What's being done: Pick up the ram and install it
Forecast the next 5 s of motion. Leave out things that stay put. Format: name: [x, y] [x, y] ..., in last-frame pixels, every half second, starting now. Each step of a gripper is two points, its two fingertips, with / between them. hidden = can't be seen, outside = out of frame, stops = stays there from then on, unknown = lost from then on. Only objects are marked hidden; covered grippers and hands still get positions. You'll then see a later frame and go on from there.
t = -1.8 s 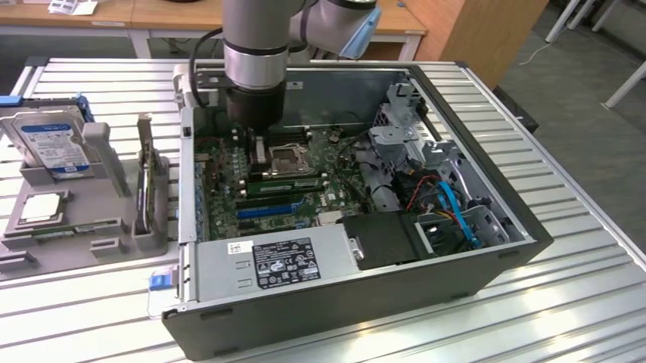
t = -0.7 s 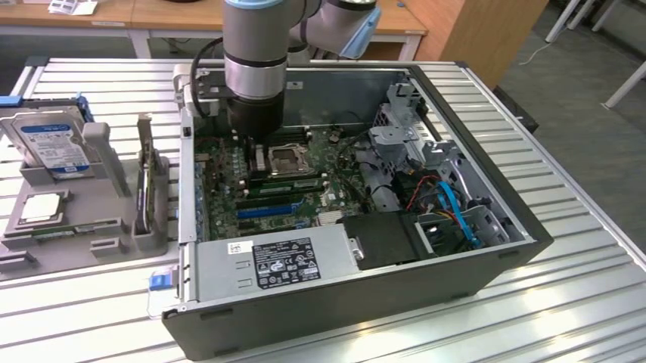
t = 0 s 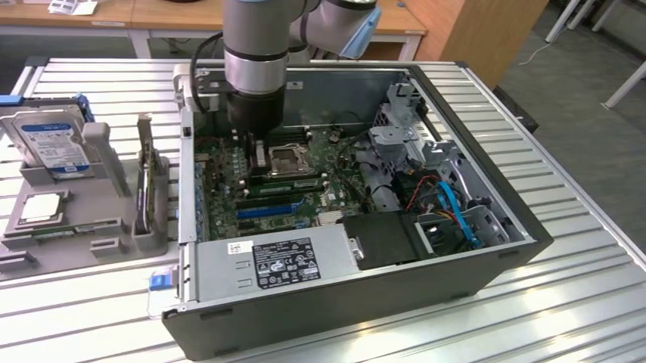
gripper: [255, 182]/[255, 182] [268, 181]/[268, 181] [281, 179]/[281, 179] [294, 177]/[294, 177] [301, 171]/[301, 171] [302, 162]/[302, 162] [303, 152]/[304, 152] [305, 142]/[305, 142] [307, 132]/[307, 132] stops

